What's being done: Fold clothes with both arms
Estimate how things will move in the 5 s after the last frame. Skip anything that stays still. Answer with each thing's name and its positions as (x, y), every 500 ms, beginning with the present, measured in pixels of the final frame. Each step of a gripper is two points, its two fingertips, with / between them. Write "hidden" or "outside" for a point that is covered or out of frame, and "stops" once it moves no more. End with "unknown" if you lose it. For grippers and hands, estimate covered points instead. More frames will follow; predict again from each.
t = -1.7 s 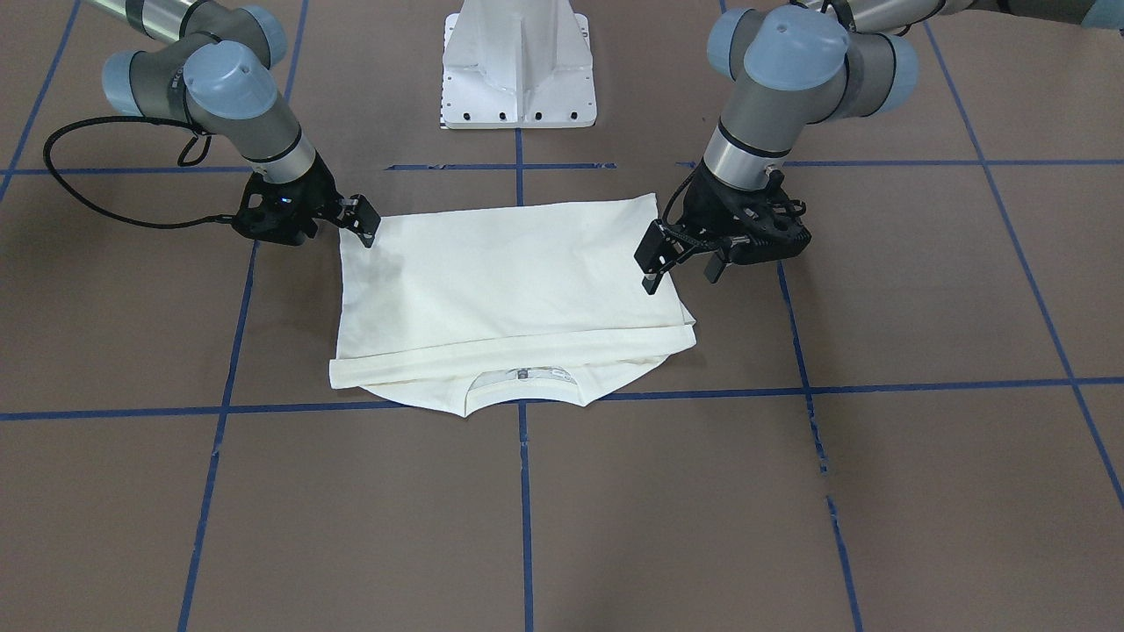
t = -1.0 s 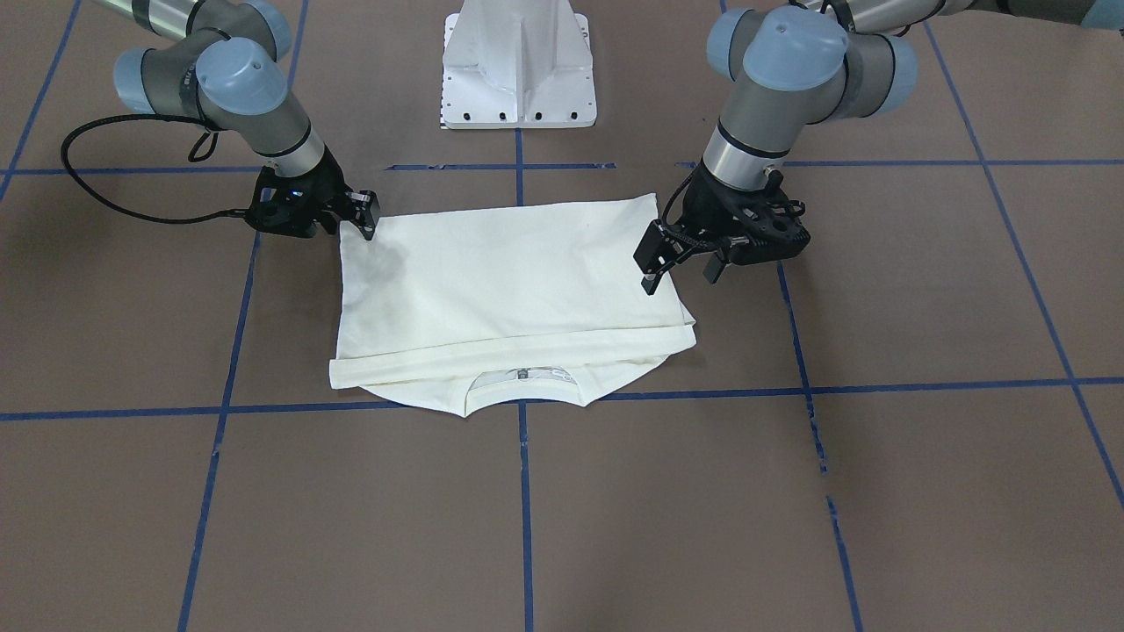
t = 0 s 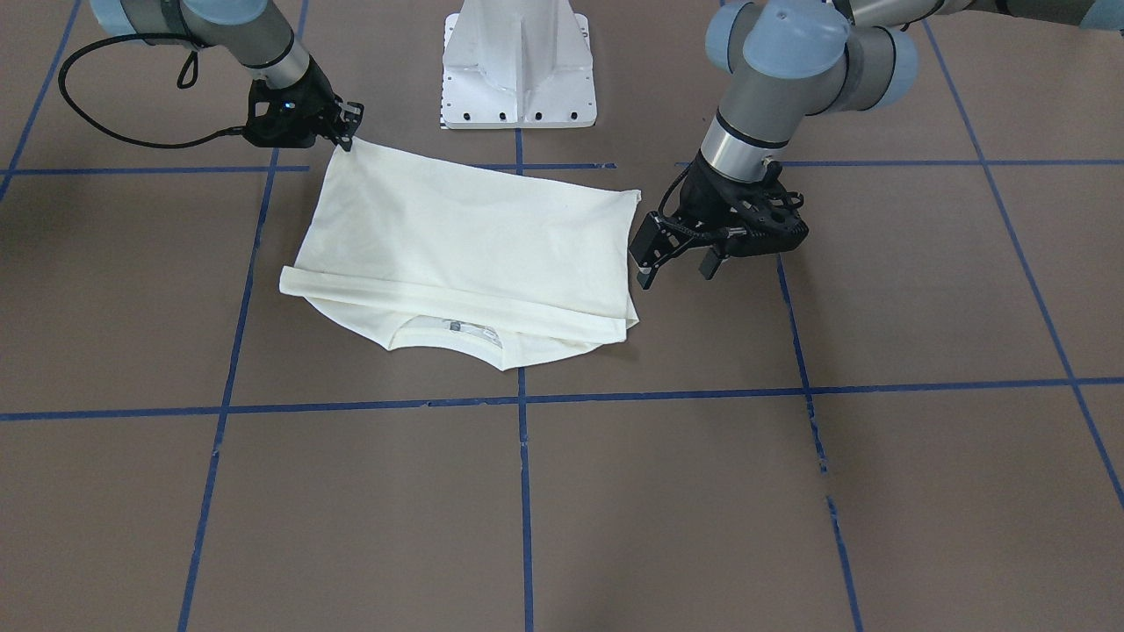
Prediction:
white T-shirt: (467, 256) (450, 229) (443, 218) (443, 218) (443, 218) (443, 218) (443, 218) (460, 237) (499, 281) (519, 316) (532, 347)
robot's left gripper: (701, 276)/(644, 284) (697, 272)/(640, 280) (644, 220)/(595, 233) (628, 183)/(582, 198) (625, 175)/(586, 189) (610, 178)/(596, 184) (604, 181)/(603, 182) (630, 231)/(628, 231) (655, 329)/(653, 330) (651, 448)/(650, 449) (651, 491)/(649, 491)
robot's right gripper: (345, 126)/(343, 126) (343, 96)/(328, 95) (365, 119)/(314, 116) (380, 137)/(329, 135) (383, 144)/(331, 142) (382, 145)/(331, 143) (380, 146)/(329, 144) (383, 144)/(331, 143) (379, 153)/(327, 150) (374, 163)/(322, 160) (374, 164)/(322, 161)

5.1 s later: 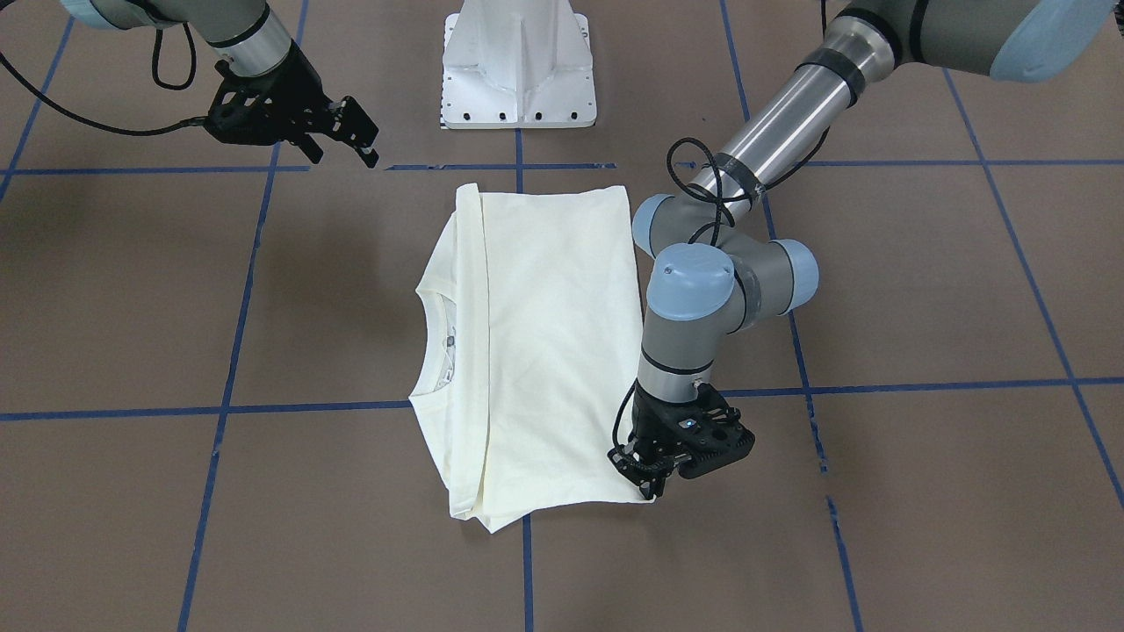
robot's left gripper: (661, 495)/(656, 497) (736, 442)/(681, 457) (732, 298)/(671, 302) (735, 239)/(675, 238) (737, 236)/(677, 235) (736, 238)/(677, 237) (735, 238)/(676, 238) (734, 238)/(675, 237) (730, 236)/(671, 235) (721, 232)/(663, 231) (717, 231)/(659, 229)
robot's right gripper: (374, 166)/(323, 162) (392, 192)/(339, 187) (446, 206)/(386, 201) (484, 184)/(426, 188) (498, 190)/(443, 197) (486, 196)/(432, 203) (483, 200)/(430, 206) (478, 204)/(424, 210) (470, 209)/(415, 214) (446, 217)/(389, 220) (431, 217)/(373, 221)

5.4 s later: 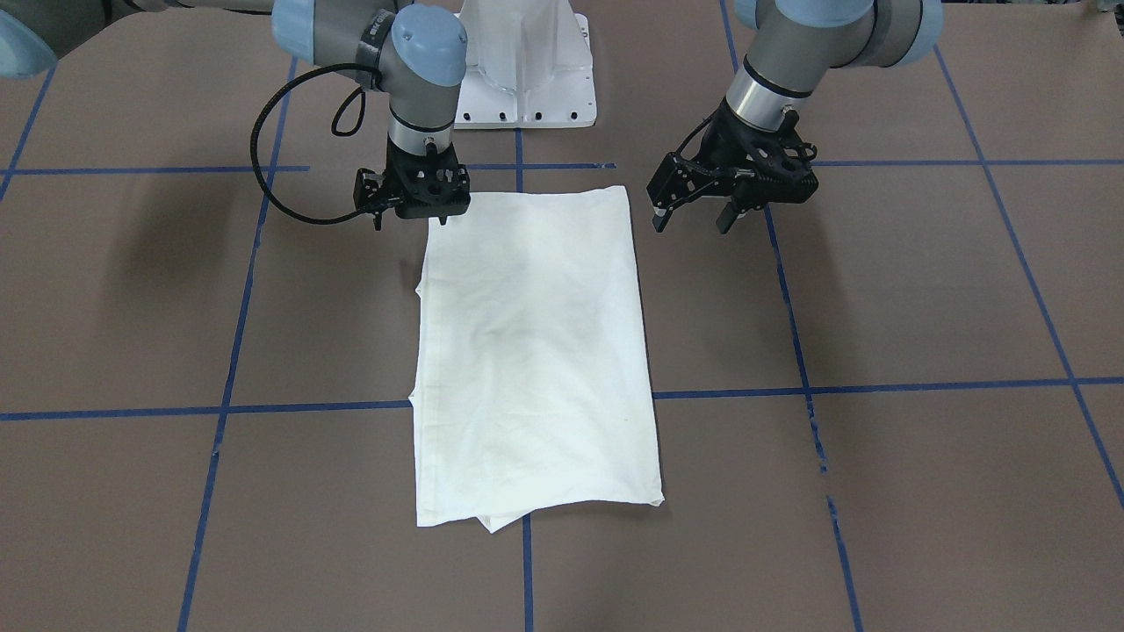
robot's left gripper: (717, 231)/(658, 228) (703, 224)/(648, 226) (644, 182)/(600, 194) (634, 168)/(596, 185) (635, 181)/(602, 198) (628, 192)/(600, 206) (622, 202)/(608, 209) (620, 201)/(608, 207) (615, 201)/(610, 203) (611, 197)/(609, 198) (603, 188)/(602, 189)
robot's right gripper: (440, 228)/(380, 234) (460, 237)/(396, 248) (458, 210)/(393, 224) (454, 208)/(390, 221) (453, 210)/(388, 223) (451, 211)/(386, 224) (451, 211)/(386, 224) (450, 212)/(384, 225) (448, 212)/(383, 225) (451, 211)/(386, 220) (477, 190)/(418, 182)

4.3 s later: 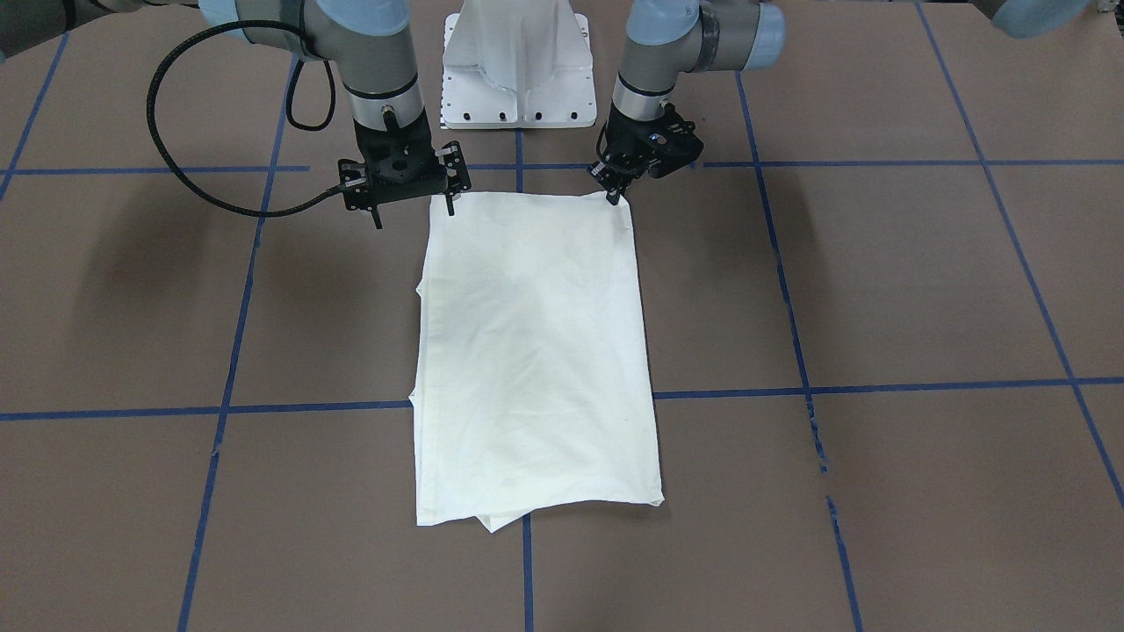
white T-shirt: (534, 356) (533, 355) (532, 353) (532, 353) (532, 353) (532, 353) (532, 353) (532, 353) (532, 353) (531, 340) (530, 312)
robot's left gripper: (614, 201)/(612, 202) (605, 191)/(604, 192) (603, 188)/(602, 189) (601, 188)/(599, 188) (601, 189)/(599, 189) (601, 189)/(600, 190) (601, 189)/(600, 190) (601, 189)/(600, 190) (601, 189)/(599, 189) (600, 189)/(599, 189) (596, 176)/(595, 176)
robot's right gripper: (448, 212)/(383, 224) (464, 200)/(401, 201) (487, 187)/(433, 173) (487, 207)/(441, 186) (482, 215)/(438, 192) (481, 218)/(437, 195) (479, 221)/(435, 198) (478, 221)/(437, 199) (472, 218)/(449, 206) (464, 215)/(462, 214) (461, 200)/(459, 199)

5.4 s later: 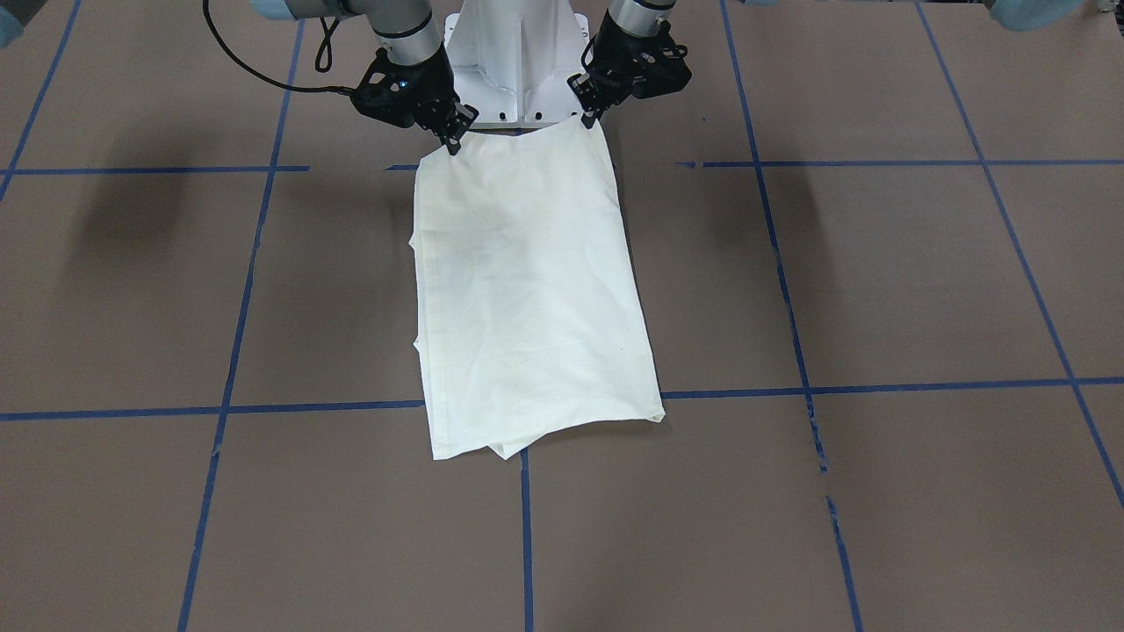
white T-shirt: (529, 290) (533, 262) (536, 283) (539, 312) (541, 329) (542, 343) stops
robot's left gripper: (588, 129)/(586, 130) (592, 96)/(590, 97) (589, 118)/(587, 118) (617, 213)/(616, 213) (629, 308)/(627, 308) (631, 350)/(629, 351) (712, 388)/(674, 405) (698, 349)/(651, 356) (633, 304)/(590, 298) (625, 322)/(587, 312) (591, 311)/(554, 298)
robot's right gripper: (455, 153)/(453, 153) (470, 133)/(468, 133) (468, 180)/(466, 179) (465, 287)/(463, 286) (482, 375)/(480, 375) (501, 401)/(479, 392) (504, 429)/(450, 404) (487, 432)/(430, 408) (430, 436)/(366, 411) (381, 435)/(315, 412) (358, 438)/(292, 416)

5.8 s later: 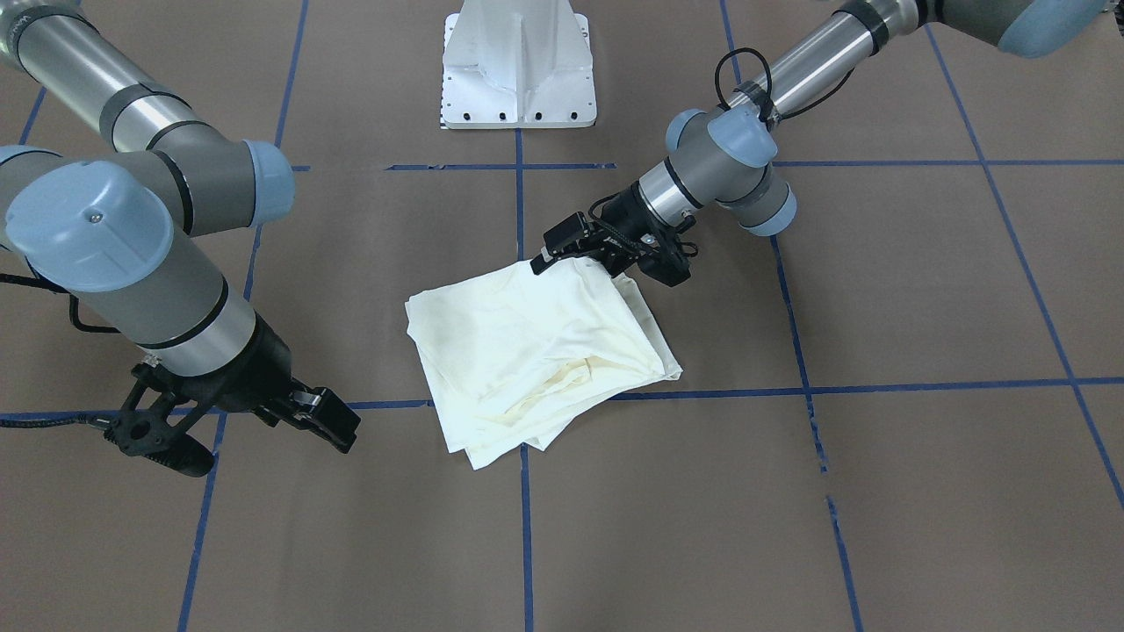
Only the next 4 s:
robot's left gripper: (570, 277)/(534, 261) (573, 245)/(537, 229) (584, 202)/(549, 185) (620, 182)/(581, 163) (769, 221)/(715, 202) (1084, 283)/(995, 268) outside outside outside
robot's right gripper: (348, 444)/(282, 420) (347, 444)/(281, 421) (347, 445)/(281, 421) (320, 440)/(253, 418) (172, 401)/(88, 393) outside outside outside outside

